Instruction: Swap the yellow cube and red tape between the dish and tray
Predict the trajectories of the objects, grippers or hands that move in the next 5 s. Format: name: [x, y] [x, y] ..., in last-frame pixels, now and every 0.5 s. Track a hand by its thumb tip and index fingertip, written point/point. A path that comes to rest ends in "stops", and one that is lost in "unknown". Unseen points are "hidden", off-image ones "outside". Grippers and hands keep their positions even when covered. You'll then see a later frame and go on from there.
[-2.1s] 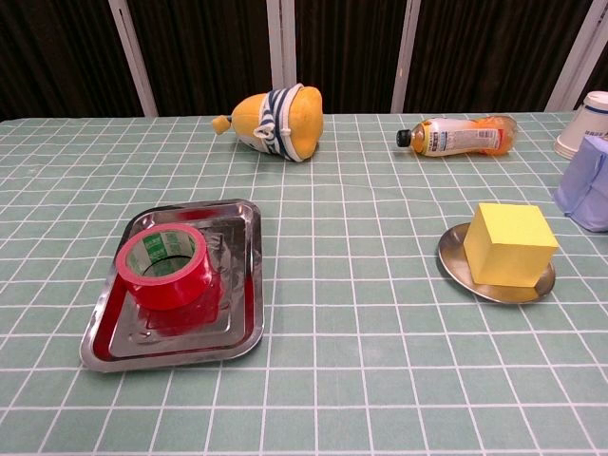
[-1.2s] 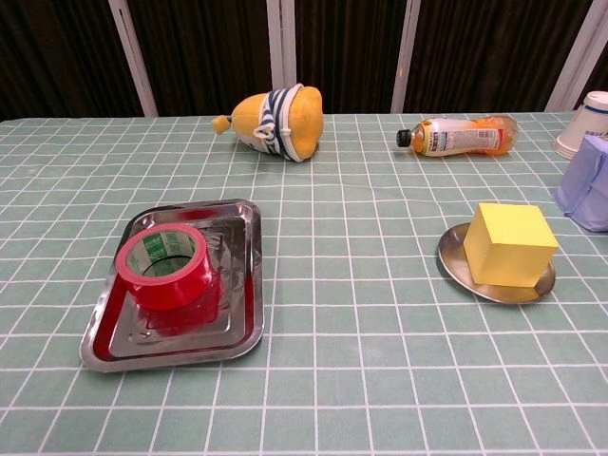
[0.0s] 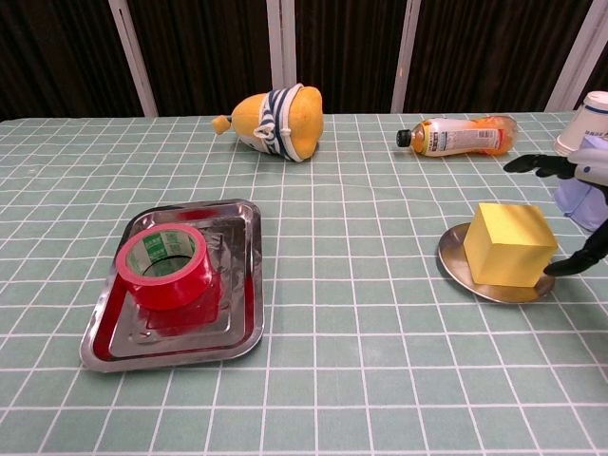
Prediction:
yellow cube: [509, 244] [505, 238] [498, 229] [406, 176] [368, 188] [369, 196] stops
left robot hand: outside outside outside outside outside outside outside [42, 267]/[127, 177] [125, 290]/[193, 202] [155, 303]/[216, 220] [153, 296]/[205, 228]
right robot hand: [546, 271]/[505, 169] [527, 263]/[496, 178] [506, 248]/[490, 186] [412, 196]/[395, 133] [377, 216]/[351, 136] [451, 182]/[420, 82] outside outside outside outside outside

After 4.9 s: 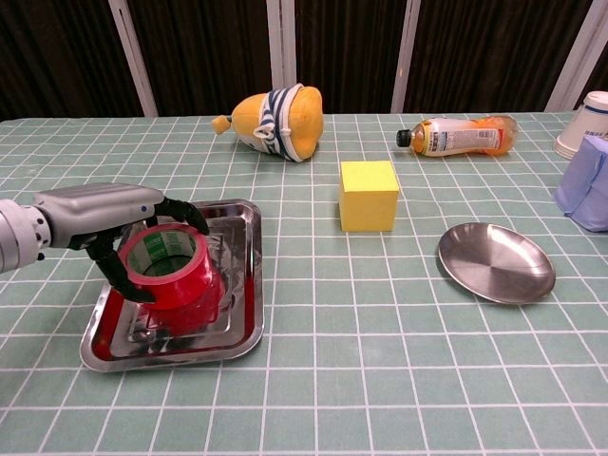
yellow cube: [369, 196] [369, 196] [369, 196] [369, 196] [369, 196] [369, 196] [369, 196] [369, 196] [366, 183] [355, 151] [196, 185]
red tape roll: [166, 265] [163, 251] [247, 214] [340, 264] [385, 295] [386, 303] stops
left robot hand: [153, 299]/[206, 232] [152, 282]/[202, 215] [232, 247]/[286, 167] [331, 299]/[379, 229] [369, 291]/[418, 212] [354, 227]/[394, 149] [361, 195]/[383, 127] [374, 214]/[392, 152] [375, 206]/[391, 150] [367, 159]/[380, 110] [204, 193]/[231, 149]

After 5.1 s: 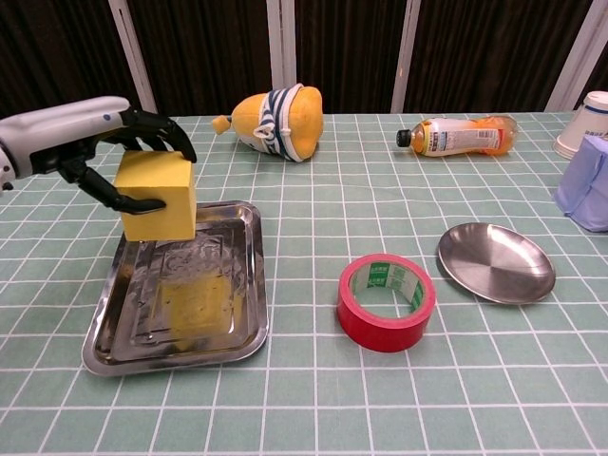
yellow cube: [157, 196] [154, 243] [155, 253] stops
red tape roll: [386, 303] [386, 303] [386, 303] [386, 303] [386, 303] [386, 303] [386, 303] [384, 307] [414, 262] [472, 228] [495, 237]
left robot hand: [164, 204]/[194, 161] [156, 250]/[185, 208] [146, 240]/[192, 161] outside outside outside outside outside outside outside outside
right robot hand: outside outside outside outside outside [442, 348]/[376, 237] [412, 330]/[356, 222] [400, 339]/[347, 243] [429, 292]/[381, 204] [486, 255]/[442, 176] [509, 261]/[465, 183]

